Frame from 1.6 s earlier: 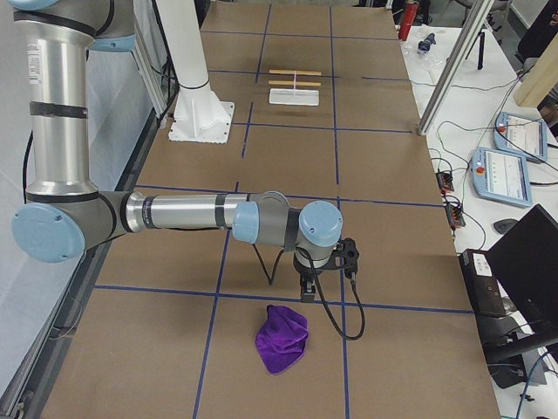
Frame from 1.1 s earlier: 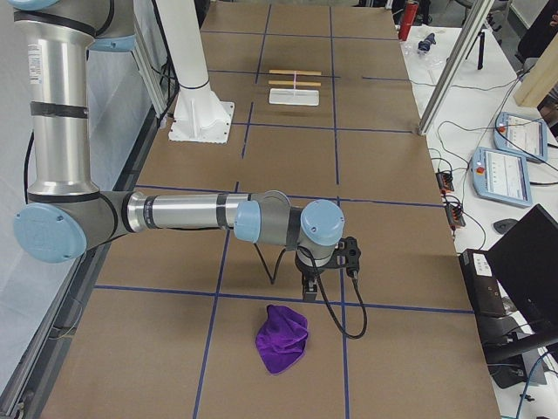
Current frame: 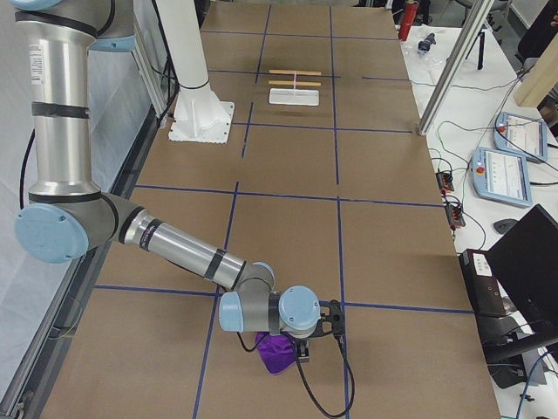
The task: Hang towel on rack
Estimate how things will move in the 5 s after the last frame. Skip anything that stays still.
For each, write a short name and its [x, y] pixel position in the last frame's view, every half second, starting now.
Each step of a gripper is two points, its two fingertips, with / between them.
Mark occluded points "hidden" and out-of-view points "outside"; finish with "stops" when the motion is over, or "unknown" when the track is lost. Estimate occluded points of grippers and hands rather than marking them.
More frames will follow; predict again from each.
purple towel: [282, 338] [282, 338] [282, 339] [286, 333] [319, 284] [341, 230] [349, 175] [356, 120] [353, 79] [340, 58] [333, 46]
robot's left gripper: outside outside outside outside outside outside outside [346, 6]/[346, 8] [348, 16]/[351, 13] [340, 34]/[348, 27] [330, 46]/[343, 38]
robot's right gripper: [299, 316]/[302, 349] [282, 319]/[286, 350] [280, 324]/[283, 345] [298, 316]/[298, 318] [331, 266]/[331, 267] [368, 178]/[368, 179] [378, 115]/[378, 116] [372, 82]/[372, 84] [360, 51]/[360, 53] [343, 26]/[343, 28] [338, 19]/[338, 20]

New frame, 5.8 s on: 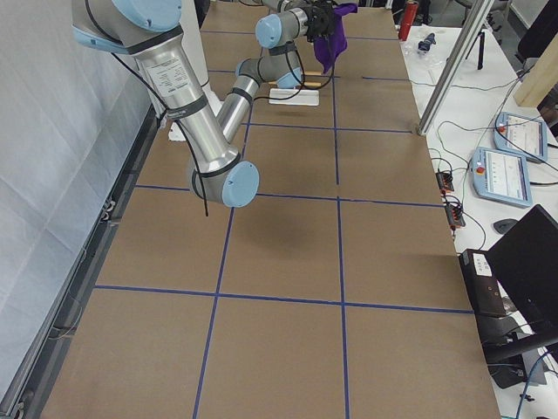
purple towel: [330, 38] [329, 38] [328, 38] [328, 38] [328, 38] [328, 38] [326, 38] [324, 40] [322, 44] stops
robot's left gripper: [316, 53]/[335, 45] [315, 50]/[335, 42] [314, 46]/[334, 38] [314, 44]/[333, 37] [312, 40]/[331, 32] [312, 40]/[331, 32] [315, 39]/[326, 34] [320, 35]/[321, 35] [321, 33]/[322, 33] [325, 29]/[326, 29] [324, 29]/[325, 28]
robot's right gripper: [336, 9]/[336, 11] [335, 8]/[335, 9] [334, 8]/[334, 10] [334, 8]/[334, 10] [333, 9]/[334, 11] [333, 9]/[333, 11] [333, 9]/[333, 11] [333, 9]/[333, 11] outside/[331, 19] [325, 3]/[328, 33] [324, 27]/[328, 56]

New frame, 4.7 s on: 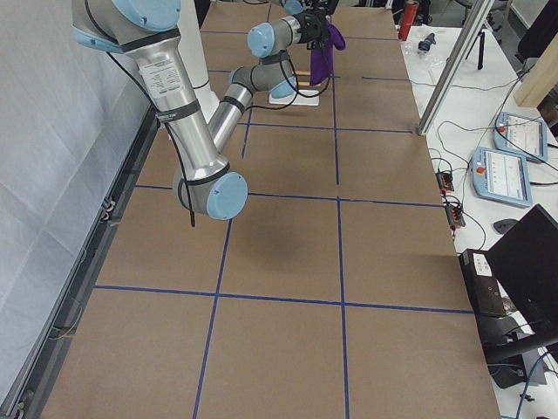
purple towel: [323, 52] [322, 50] [320, 58] [318, 65] [313, 71] [306, 77] stops
robot's left gripper: [325, 29]/[326, 29] [321, 25]/[322, 24] [317, 22]/[317, 21] [318, 40]/[318, 40] [313, 62]/[313, 62] [306, 63]/[307, 63] [303, 64]/[303, 64] [303, 59]/[303, 59] [302, 54]/[302, 54] [302, 56]/[302, 56] [303, 61]/[303, 61]
robot's right gripper: [324, 13]/[328, 42] [330, 43]/[334, 73] [339, 82]/[342, 110] [349, 118]/[349, 146] [358, 151]/[358, 178] [354, 187]/[355, 210] [334, 209]/[338, 229] [325, 207]/[329, 230] [327, 202]/[331, 225] stops

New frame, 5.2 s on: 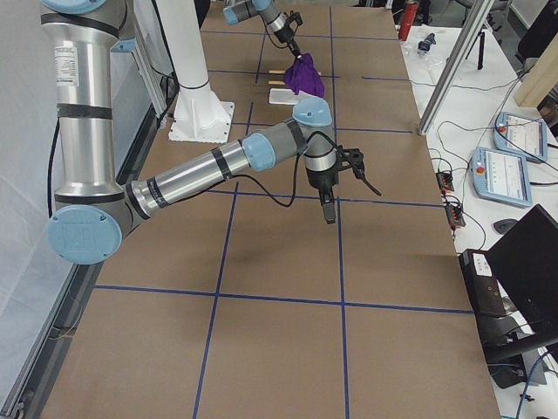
robot's left gripper: [302, 61]/[303, 62] [300, 55]/[302, 62] [305, 48]/[305, 55] [316, 32]/[316, 41] [327, 14]/[326, 23] [328, 4]/[326, 13] outside/[323, 3] outside outside stops
robot's right gripper: [327, 199]/[331, 222] [326, 200]/[331, 222] [323, 212]/[326, 235] [307, 228]/[307, 252] [297, 241]/[298, 269] [293, 251]/[294, 281] [293, 256]/[293, 286] [293, 256]/[293, 287] [294, 257]/[293, 288] [295, 260]/[294, 291] [307, 258]/[306, 288]

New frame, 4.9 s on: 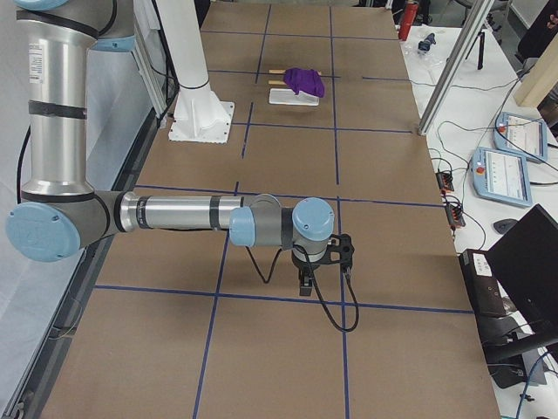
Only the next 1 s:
robot's right gripper: [304, 257]/[304, 288] [315, 255]/[313, 286] [317, 254]/[316, 285]

